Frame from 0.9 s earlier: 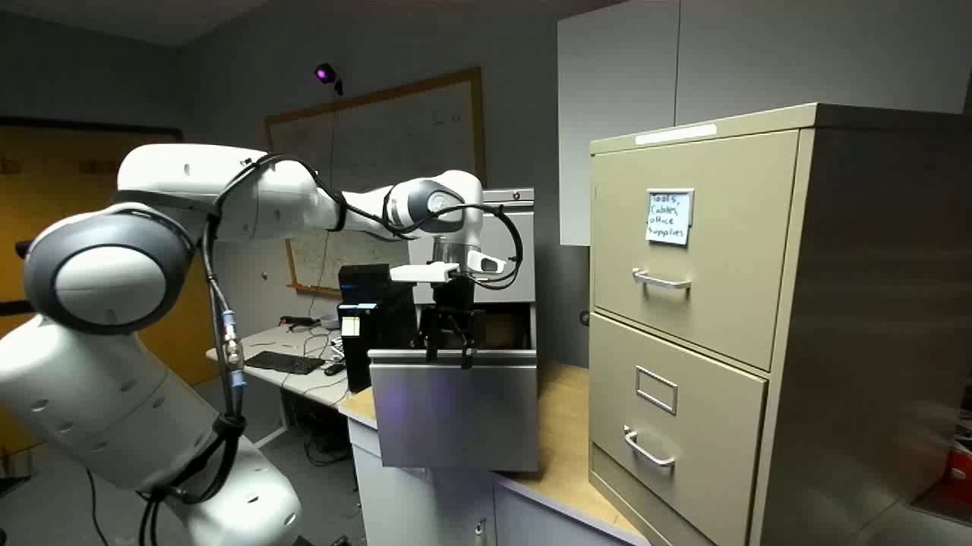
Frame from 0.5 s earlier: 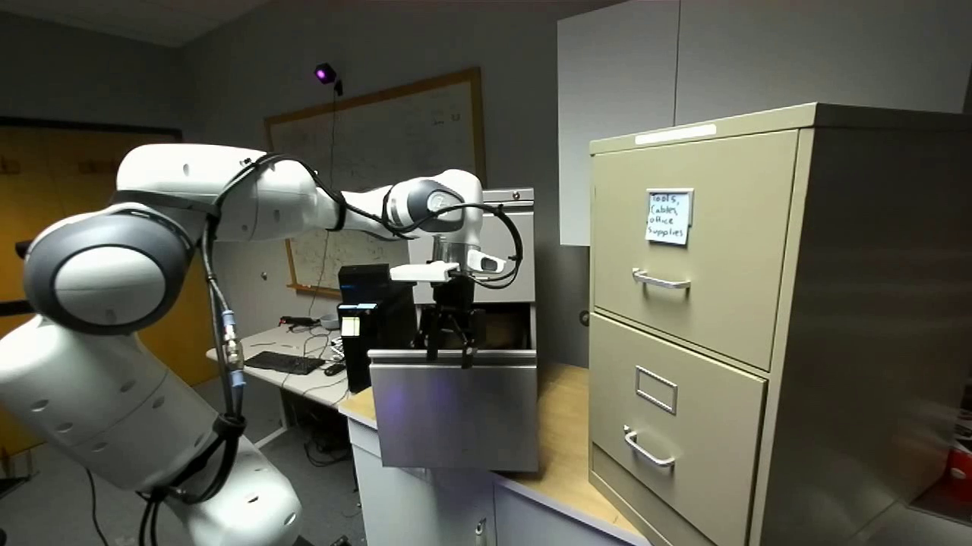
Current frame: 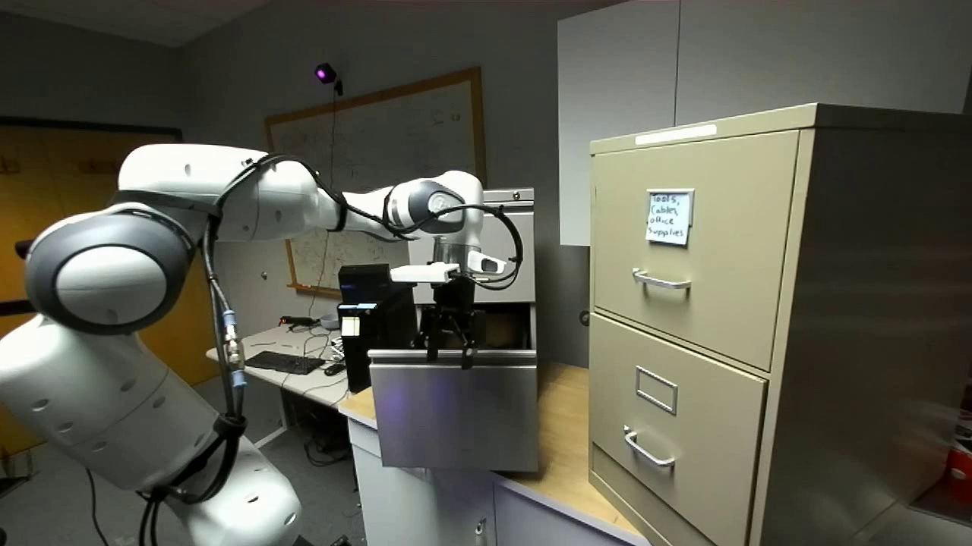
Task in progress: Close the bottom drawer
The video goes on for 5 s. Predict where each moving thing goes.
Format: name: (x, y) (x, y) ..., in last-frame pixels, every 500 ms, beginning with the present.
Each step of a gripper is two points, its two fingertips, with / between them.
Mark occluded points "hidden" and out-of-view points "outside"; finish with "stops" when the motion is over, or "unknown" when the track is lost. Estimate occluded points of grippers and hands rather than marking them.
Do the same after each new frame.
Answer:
grey metal bottom drawer: (456, 403) (456, 403) (456, 403) (457, 402) (463, 388) (467, 378) (470, 370) stops
gripper: (466, 369)/(434, 362) (487, 381)/(456, 372) (507, 404)/(495, 394) (506, 387)/(506, 386) (507, 350)/(507, 349) (510, 332)/(510, 331) (498, 272)/(498, 271) (491, 259)/(491, 259) (480, 281)/(479, 280) (473, 335)/(473, 335) (478, 368)/(478, 368)

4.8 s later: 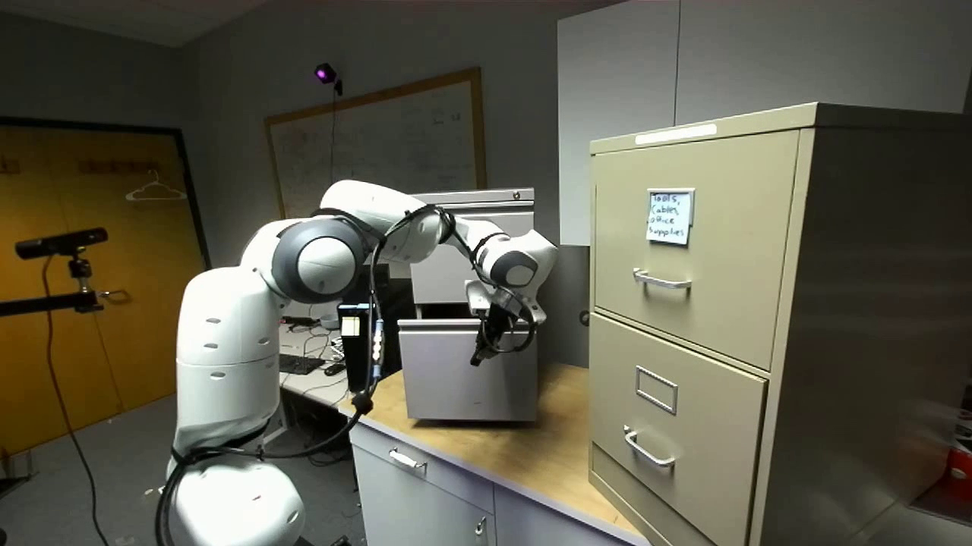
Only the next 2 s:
gripper: (474, 364)/(474, 364) (483, 353)/(483, 353) (488, 345)/(488, 345) (491, 322)/(491, 322) (493, 316)/(493, 316)

